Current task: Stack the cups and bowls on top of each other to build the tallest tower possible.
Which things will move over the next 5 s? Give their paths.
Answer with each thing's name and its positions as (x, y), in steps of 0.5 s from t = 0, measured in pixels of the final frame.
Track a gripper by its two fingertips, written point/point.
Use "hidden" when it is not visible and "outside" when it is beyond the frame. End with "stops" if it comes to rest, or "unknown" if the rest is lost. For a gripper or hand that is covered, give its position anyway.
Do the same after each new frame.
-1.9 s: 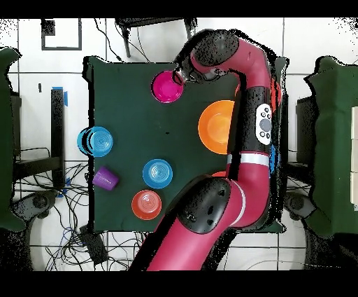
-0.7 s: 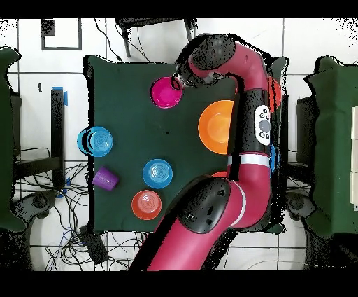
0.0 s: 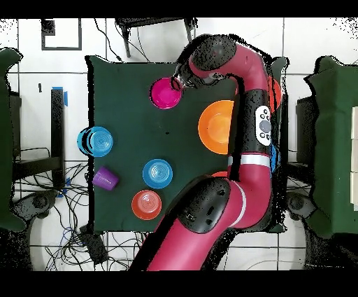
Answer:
magenta bowl: (166, 93) (166, 94) (166, 94) (166, 94) (166, 94) (165, 93) (164, 91) (164, 91) (166, 89) (169, 86) (171, 84)
gripper: (174, 87)/(174, 87) (174, 88)/(174, 88) (174, 88)/(174, 88) (174, 88)/(174, 88) (174, 88)/(174, 88) (174, 87)/(174, 87) (173, 85)/(173, 85) (173, 85)/(173, 85) (173, 84)/(173, 84) (178, 79)/(178, 79) (180, 78)/(180, 78)

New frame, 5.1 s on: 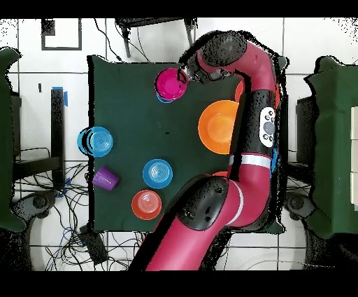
magenta bowl: (171, 84) (170, 85) (169, 86) (168, 89) stops
gripper: (180, 78)/(180, 78) (179, 79)/(179, 79) (178, 80)/(178, 80) (176, 85)/(176, 85) (175, 86)/(175, 86) (174, 86)/(174, 86) (171, 87)/(179, 82) (172, 87)/(180, 82) (172, 86)/(180, 81) (173, 81)/(181, 76) (173, 71)/(182, 65)

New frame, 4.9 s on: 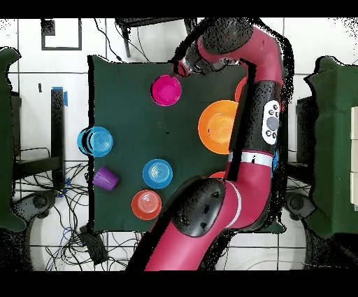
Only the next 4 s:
gripper: (174, 74)/(182, 69) (174, 66)/(182, 60) (170, 56)/(180, 50) (150, 41)/(164, 37) (123, 50)/(138, 45) (114, 80)/(128, 74) (145, 102)/(159, 97) (173, 121)/(186, 118) (175, 124)/(187, 121)

